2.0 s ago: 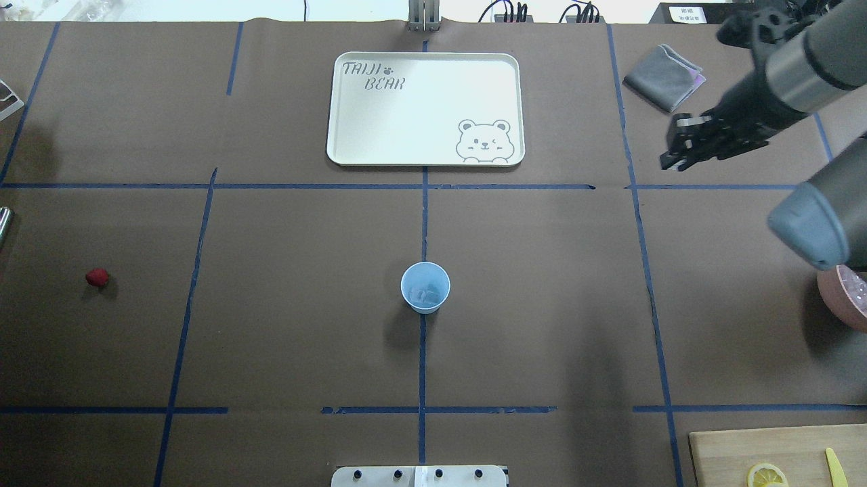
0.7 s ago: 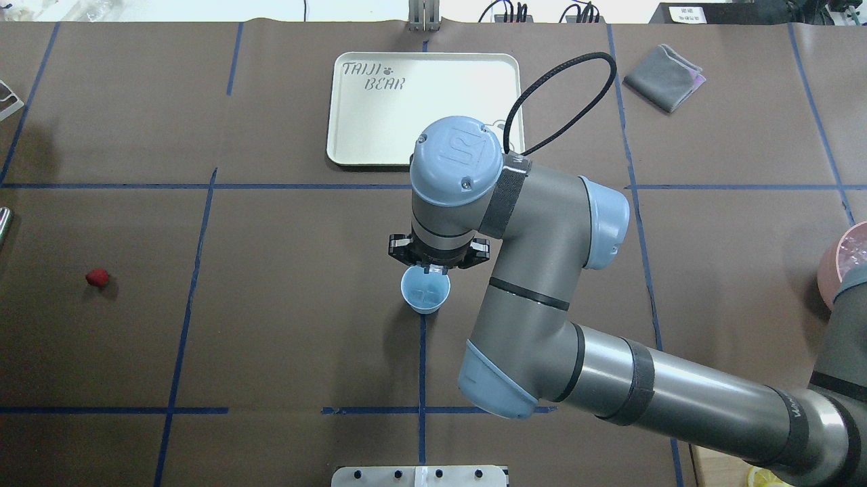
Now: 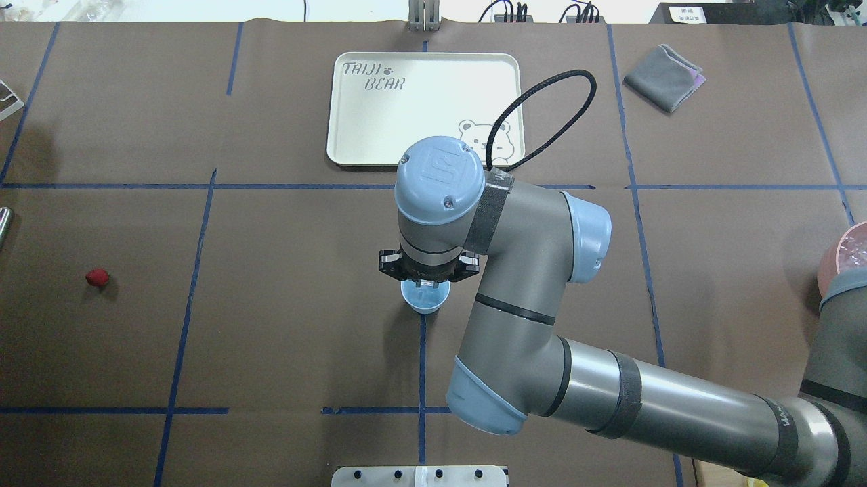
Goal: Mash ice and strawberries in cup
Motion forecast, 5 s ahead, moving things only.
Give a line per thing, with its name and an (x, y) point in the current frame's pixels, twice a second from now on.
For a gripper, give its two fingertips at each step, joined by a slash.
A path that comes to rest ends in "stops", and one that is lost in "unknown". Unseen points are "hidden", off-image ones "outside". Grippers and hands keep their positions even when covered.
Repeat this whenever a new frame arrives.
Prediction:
robot's left gripper: outside outside outside outside outside (21, 223)/(74, 219) (62, 256)/(113, 252) (67, 261)/(117, 258) (68, 268)/(118, 265) (71, 270)/(118, 267) (79, 269)/(120, 267)
robot's right gripper: (420, 281)/(433, 282) (408, 281)/(438, 282) (393, 278)/(449, 280) (392, 270)/(451, 271) (495, 215)/(559, 216) (655, 171)/(719, 162) (789, 160)/(853, 146) (815, 160)/outside stops

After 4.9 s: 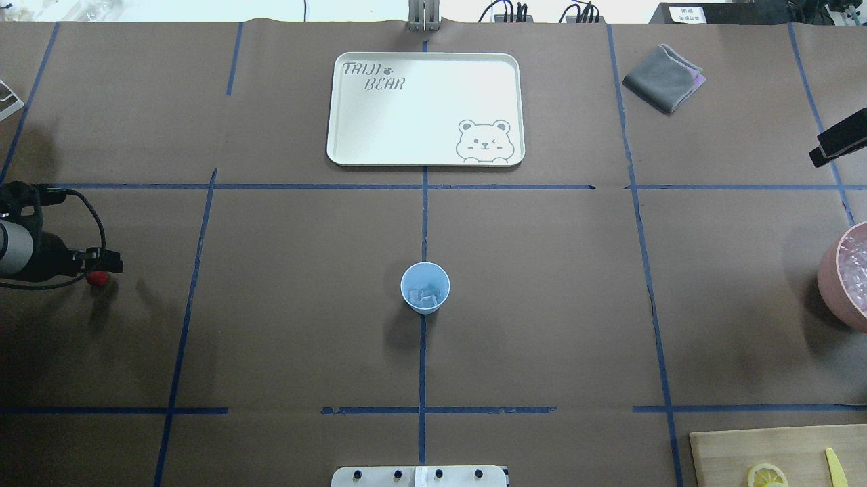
red strawberry: (98, 277) (98, 277) (98, 277) (98, 277) (98, 277) hidden hidden hidden (202, 251) (305, 280) (372, 295)
robot's left gripper: (78, 270)/(120, 267) (82, 270)/(118, 268) (82, 272)/(117, 270) (82, 273)/(117, 271) (83, 276)/(119, 274) (87, 278)/(115, 276) (96, 277)/(112, 277) (122, 273)/(139, 272) (200, 244)/(218, 242) (305, 280)/(324, 276) (364, 297)/(383, 292)
robot's right gripper: (816, 160)/outside (816, 160)/outside (816, 160)/outside (816, 160)/outside (816, 159)/outside (815, 159)/outside (816, 158)/outside (859, 154)/outside outside outside outside

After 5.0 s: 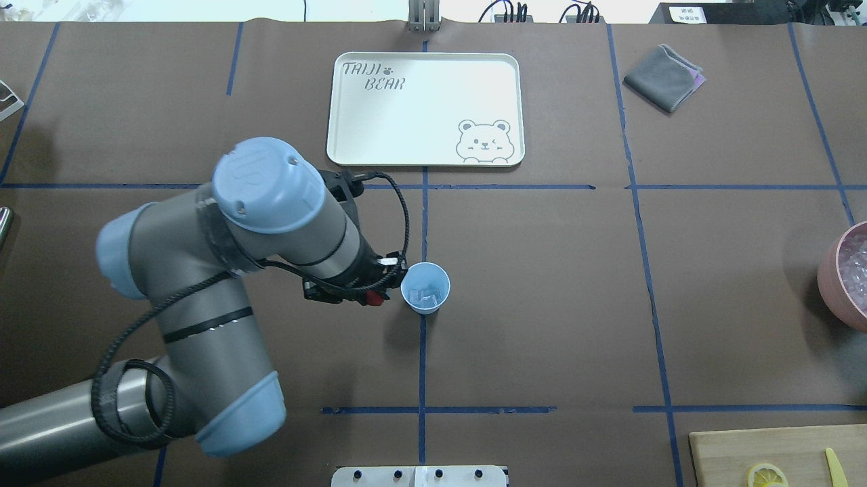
red strawberry: (374, 295) (413, 294) (427, 289) stops
robot's left gripper: (366, 298)/(385, 293) (415, 304)/(433, 299) (419, 291)/(437, 286) (416, 289)/(434, 284) (401, 284)/(442, 274) (373, 267)/(427, 255) (265, 226)/(321, 222) (123, 222)/(178, 230) outside/(55, 212) outside/(31, 213) outside/(19, 226)

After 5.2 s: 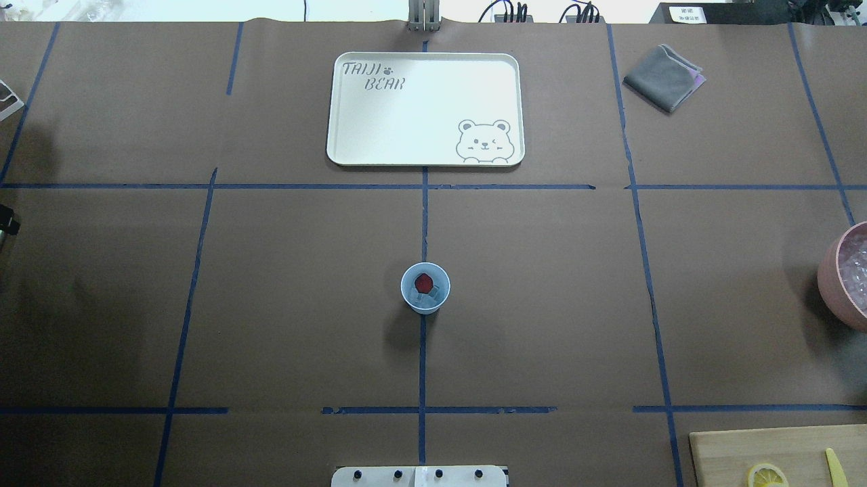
robot's left gripper: outside/(15, 230) outside/(7, 232) outside/(7, 230) outside/(9, 230) outside/(12, 229) outside/(14, 229) outside/(15, 228) outside/(13, 229) outside/(12, 229) outside/(7, 228) (5, 213)/(19, 214)

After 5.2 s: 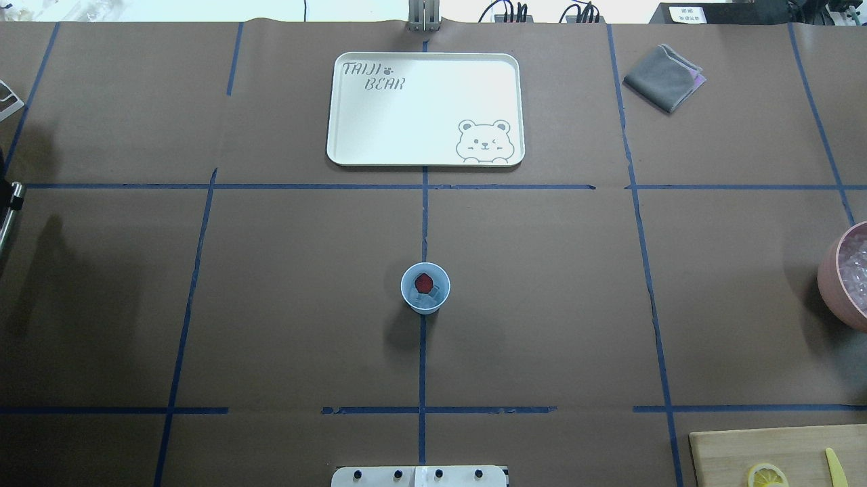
steel muddler with black tip: (4, 230) (14, 183) (54, 122) (97, 71) (205, 72) (269, 82) (294, 101) (324, 154) (363, 184) (394, 200) (420, 212)
robot's left gripper: (6, 203)/(19, 204) (18, 145)/(31, 147) (56, 71)/(70, 71) (84, 3)/(99, 2) outside (251, 27)/(267, 28) (258, 38)/(277, 43) (304, 113)/(325, 121) (343, 151)/(364, 159) (380, 162)/(400, 170) (407, 179)/(425, 187)

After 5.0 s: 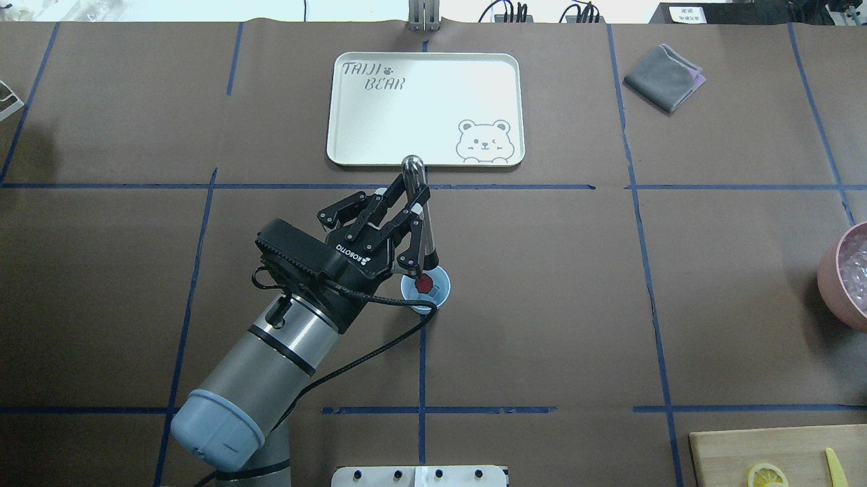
steel muddler with black tip: (421, 212) (418, 226) (419, 234) (421, 243) (422, 247) (419, 246) (418, 248) (418, 251) (418, 251) (419, 241) (421, 230)
robot's left gripper: (407, 179)/(425, 188) (404, 192)/(421, 201) (412, 218)/(429, 226) (413, 220)/(430, 229) (410, 213)/(427, 222) (408, 214)/(424, 222) (407, 218)/(424, 226) (408, 221)/(424, 229) (408, 223)/(424, 231) (410, 221)/(426, 229) (407, 195)/(425, 204)

